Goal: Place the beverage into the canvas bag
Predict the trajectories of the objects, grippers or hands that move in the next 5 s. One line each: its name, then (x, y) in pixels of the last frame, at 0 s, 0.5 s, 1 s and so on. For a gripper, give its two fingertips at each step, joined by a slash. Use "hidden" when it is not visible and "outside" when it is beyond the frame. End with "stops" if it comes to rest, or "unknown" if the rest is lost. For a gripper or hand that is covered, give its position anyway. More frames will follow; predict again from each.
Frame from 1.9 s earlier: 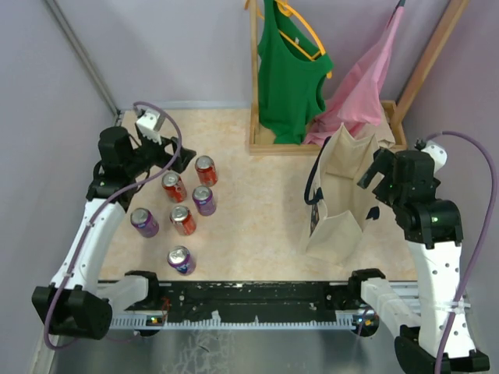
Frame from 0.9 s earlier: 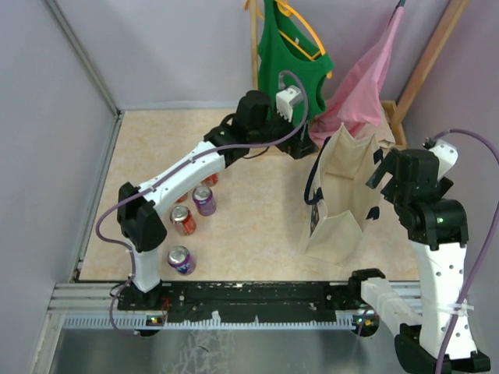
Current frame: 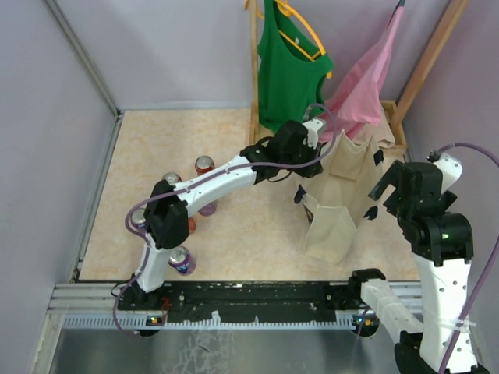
beige canvas bag: (338, 196) (316, 199) (309, 199) (309, 199) (307, 199) (295, 199) (275, 199) (266, 204) stops
robot's left gripper: (318, 169)/(322, 171) (295, 166)/(298, 167) (282, 168)/(283, 169) (283, 169)/(284, 170) (295, 173)/(295, 173) (268, 172)/(268, 172) (243, 180)/(243, 180) (232, 189)/(232, 189) (226, 184)/(236, 190) (222, 150)/(239, 159) (188, 139)/(209, 140)
robot's right gripper: (382, 188)/(415, 209) (360, 192)/(389, 208) (347, 167)/(372, 182) (337, 183)/(358, 196) (342, 185)/(343, 186) (340, 185)/(340, 186) (316, 177)/(317, 177) (308, 181)/(308, 181) (300, 182)/(315, 183) (295, 165)/(322, 169) (295, 162)/(326, 166)

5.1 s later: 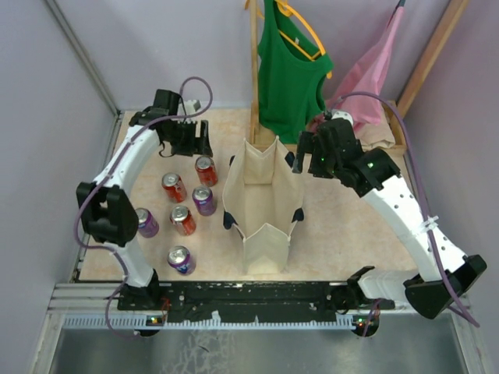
red cola can: (206, 171) (206, 171) (206, 171) (208, 164) (217, 125) (241, 133) (270, 173) (273, 185) (270, 185) (266, 187) (263, 197)
robot's left gripper: (193, 154)/(212, 155) (193, 160)/(213, 162) (196, 166)/(215, 170) (199, 165)/(215, 169) (201, 107)/(218, 114) (255, 137)/(263, 156) (264, 164)/(272, 181) (267, 173)/(276, 190) (266, 176)/(274, 192) (262, 177)/(271, 194) (260, 187)/(267, 204)
robot's right gripper: (296, 163)/(326, 167) (300, 166)/(332, 170) (301, 168)/(332, 172) (302, 169)/(333, 174) (301, 173)/(333, 177) (299, 172)/(330, 176) (309, 177)/(341, 182) (317, 164)/(349, 169) (318, 159)/(350, 164) (315, 158)/(347, 162) (308, 156)/(339, 160)

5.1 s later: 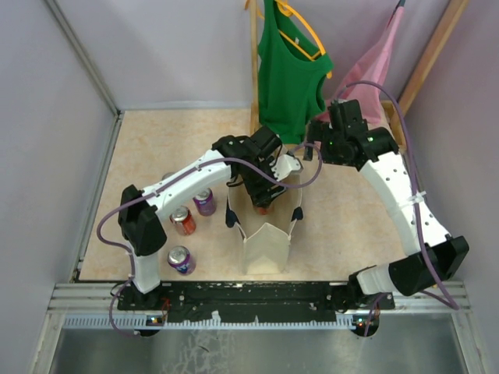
red cola can: (263, 200) (264, 196) (267, 194) stops
robot's left gripper: (260, 190)/(267, 207) (263, 187)/(270, 204) (264, 185)/(273, 201) (261, 184)/(271, 199) (261, 180)/(272, 198) (260, 180)/(270, 196) (262, 181)/(272, 196) (266, 179)/(275, 195) (265, 178)/(276, 196) (265, 170)/(279, 190) (264, 157)/(279, 177)
robot's right gripper: (307, 156)/(338, 160) (309, 159)/(339, 163) (310, 161)/(340, 164) (308, 161)/(338, 165) (307, 162)/(337, 165) (305, 160)/(334, 164) (304, 160)/(334, 163) (305, 159)/(335, 163) (304, 159)/(334, 163) (302, 153)/(332, 156) (302, 141)/(331, 147)

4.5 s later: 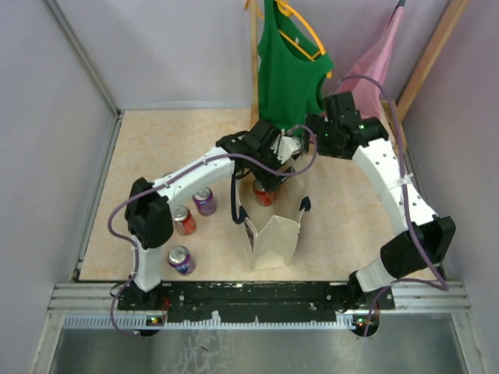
red cola can: (174, 188) (174, 188) (174, 188) (174, 188) (174, 188) (175, 189) (178, 180) (181, 152) (241, 146) (266, 166) (256, 188)
robot's left gripper: (265, 168)/(279, 188) (263, 154)/(280, 174) (190, 72)/(218, 82) (162, 135)/(187, 143) (160, 168)/(184, 176) (165, 181)/(184, 187) (167, 185)/(180, 189) (170, 149)/(186, 154) (228, 115)/(242, 126) (252, 155)/(261, 170) (251, 174)/(257, 192)
robot's right gripper: (302, 151)/(332, 155) (302, 142)/(331, 147) (296, 150)/(325, 154) (296, 153)/(323, 154) (294, 156)/(322, 156) (294, 158)/(322, 159) (295, 161)/(322, 161) (295, 164)/(322, 164) (296, 168)/(324, 168) (301, 177)/(329, 177) (302, 179)/(330, 179)

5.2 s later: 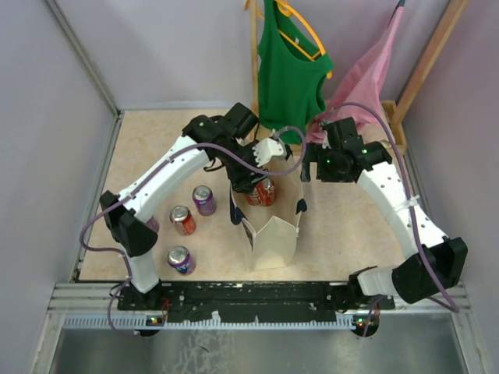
beige canvas bag: (268, 200) (266, 199) (264, 199) (261, 199) stops
red cola can: (251, 190) (248, 195) stops
robot's left gripper: (247, 176)/(251, 194) (242, 185)/(245, 202) (243, 186)/(247, 203) (244, 190)/(250, 206) (246, 189)/(253, 205) (240, 183)/(250, 204) (244, 166)/(255, 190) (223, 120)/(243, 142) (173, 161)/(195, 168) (196, 186)/(215, 195) (193, 181)/(213, 193)

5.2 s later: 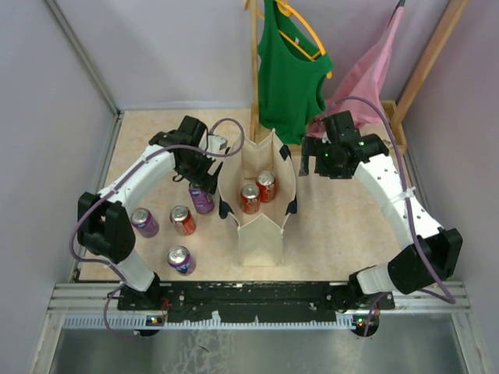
purple soda can: (201, 197) (202, 205) (203, 207) (203, 207) (199, 180) (191, 118) (250, 139) (273, 186) (268, 202) stops
robot's left gripper: (194, 180)/(214, 193) (197, 186)/(216, 199) (194, 191)/(213, 206) (194, 198)/(211, 211) (195, 196)/(208, 206) (177, 114)/(195, 125) (254, 148)/(264, 166) (268, 173)/(273, 192) (261, 190)/(266, 207) (264, 189)/(269, 206) (264, 192)/(270, 208)
robot's right gripper: (301, 174)/(330, 176) (301, 175)/(330, 177) (301, 176)/(330, 180) (303, 179)/(331, 183) (304, 182)/(333, 186) (304, 183)/(333, 186) (303, 180)/(332, 184) (304, 181)/(333, 184) (304, 182)/(333, 184) (309, 185)/(339, 186) (310, 186)/(340, 187)

